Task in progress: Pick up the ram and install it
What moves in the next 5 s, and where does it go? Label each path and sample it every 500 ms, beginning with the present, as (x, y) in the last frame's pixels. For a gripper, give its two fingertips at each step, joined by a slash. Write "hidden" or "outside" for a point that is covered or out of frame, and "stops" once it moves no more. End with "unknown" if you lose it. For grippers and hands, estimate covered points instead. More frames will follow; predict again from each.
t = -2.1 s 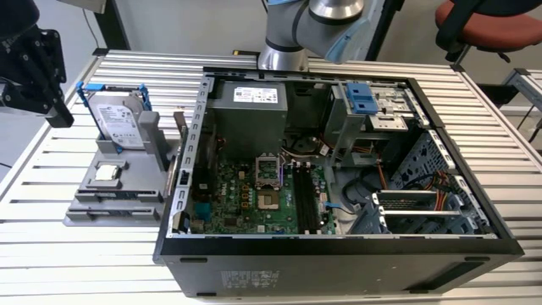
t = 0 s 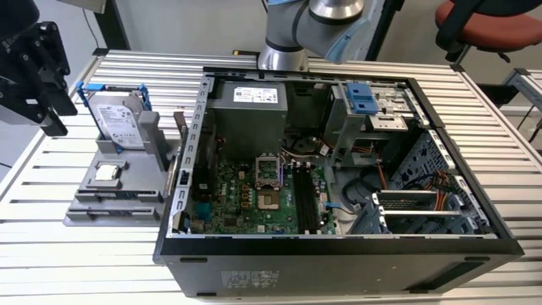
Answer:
gripper: (69, 93)/(45, 142) (69, 93)/(45, 142) (70, 93)/(45, 142) (71, 96)/(47, 146) (73, 100)/(49, 149) (74, 103)/(50, 152) (76, 106)/(53, 155) (78, 109)/(55, 159) (80, 114)/(58, 163) (82, 118)/(61, 167) (84, 122)/(64, 171)

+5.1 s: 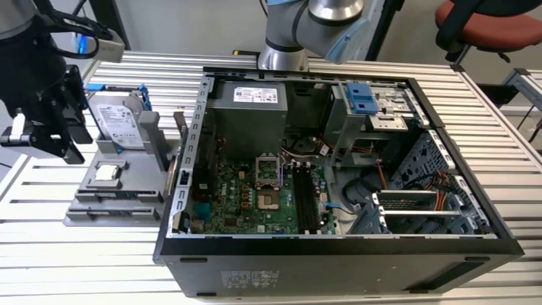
gripper: (85, 123)/(64, 171) (88, 127)/(68, 176) (91, 132)/(72, 181) (94, 137)/(76, 185) (97, 141)/(79, 189) (99, 146)/(82, 194) (101, 150)/(84, 198) (103, 154)/(87, 202) (105, 158)/(89, 206) (107, 162)/(92, 210) (108, 167)/(93, 214)

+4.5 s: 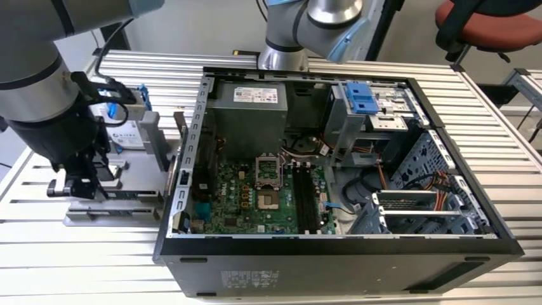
gripper: (107, 162)/(92, 210) (108, 167)/(93, 214) (110, 170)/(94, 218) (111, 174)/(96, 221) (114, 182)/(99, 230) (118, 187)/(101, 234) stops

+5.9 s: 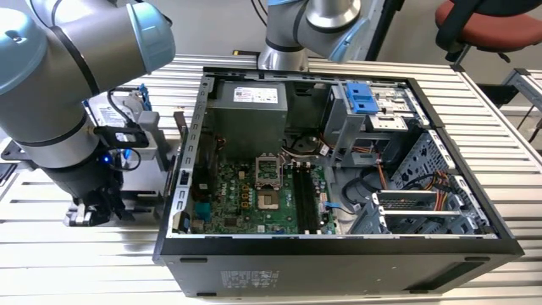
RAM stick: (111, 213) (111, 213) (110, 213) (110, 212) (110, 210) (108, 207) (106, 204) (104, 201) (102, 198) (100, 195) (98, 191)
gripper: (115, 214)/(115, 214) (115, 214)/(115, 214) (115, 214)/(115, 214) (115, 214)/(115, 214) (113, 212)/(113, 212) (111, 209)/(111, 209) (109, 205)/(109, 205) (106, 202)/(106, 202) (104, 198)/(104, 198) (102, 195)/(102, 195) (100, 192)/(100, 192)

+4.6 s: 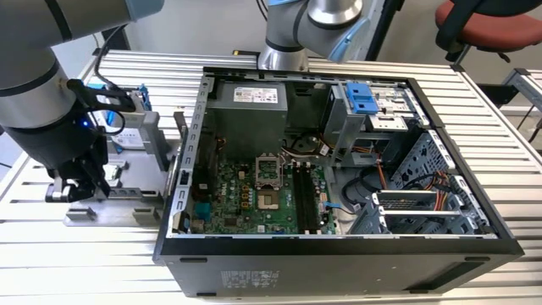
RAM stick: (100, 194) (98, 190) (96, 187) (93, 183) (90, 179) (87, 175) (84, 170) (80, 166) (77, 162) (73, 158) (69, 153)
gripper: (101, 194)/(101, 194) (99, 191)/(99, 191) (97, 188)/(97, 188) (95, 185)/(95, 185) (92, 181)/(92, 181) (89, 176)/(89, 176) (86, 172)/(86, 172) (83, 167)/(83, 167) (80, 163)/(80, 163) (77, 158)/(77, 158) (74, 154)/(74, 154)

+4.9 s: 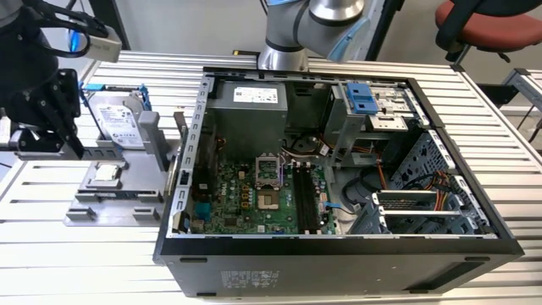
RAM stick: (70, 154) (66, 149) (62, 144) (58, 141) (56, 139) (58, 138) (67, 138) (76, 138) (86, 138) (99, 138) (112, 138)
gripper: (75, 155)/(75, 155) (72, 150)/(72, 150) (68, 145)/(68, 145) (65, 141)/(65, 141) (64, 139)/(64, 139) (65, 138)/(65, 138) (74, 139)/(74, 139) (82, 139)/(82, 139) (93, 139)/(93, 139) (104, 139)/(104, 139) (117, 139)/(117, 139)

